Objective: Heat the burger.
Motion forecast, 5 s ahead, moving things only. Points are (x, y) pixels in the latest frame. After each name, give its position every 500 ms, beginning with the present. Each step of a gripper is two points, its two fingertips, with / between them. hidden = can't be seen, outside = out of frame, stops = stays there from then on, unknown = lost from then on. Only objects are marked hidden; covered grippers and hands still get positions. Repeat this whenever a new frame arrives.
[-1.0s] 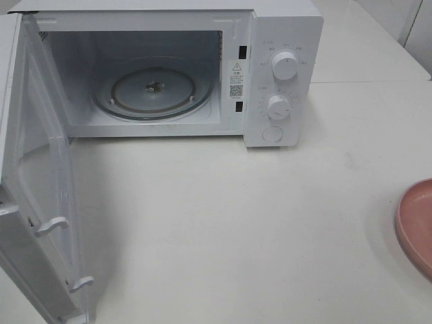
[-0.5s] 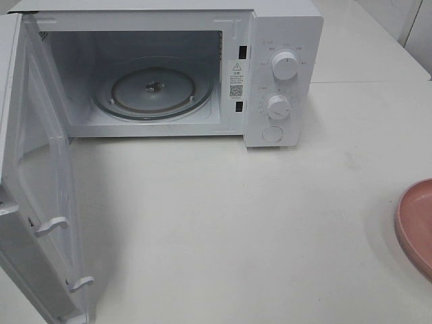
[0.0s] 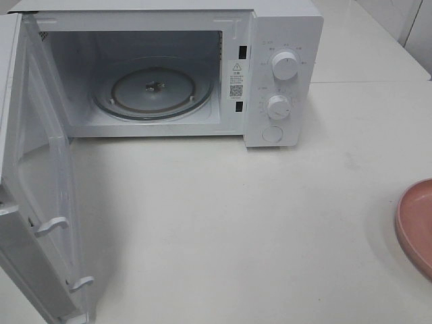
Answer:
white microwave door: (39, 170) (39, 170) (39, 170) (39, 170) (39, 170) (42, 170) (85, 148) (126, 113) (134, 99) (135, 92) (136, 84)
black robot gripper: outside outside outside outside outside outside (57, 118)/(58, 128) (88, 94)/(90, 104) (125, 77)/(127, 87) (161, 63)/(163, 73) (197, 50)/(199, 59)

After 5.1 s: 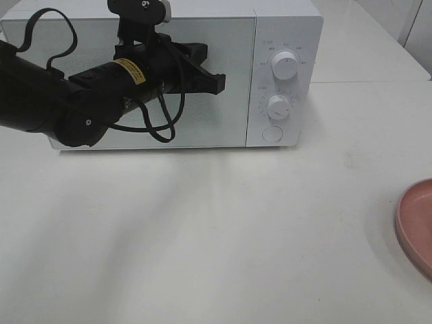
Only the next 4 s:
black robot gripper: (205, 47)/(206, 56) (192, 72)/(196, 79) (217, 194)/(211, 203) (150, 215)/(140, 226) (38, 174)/(28, 186) outside outside outside outside

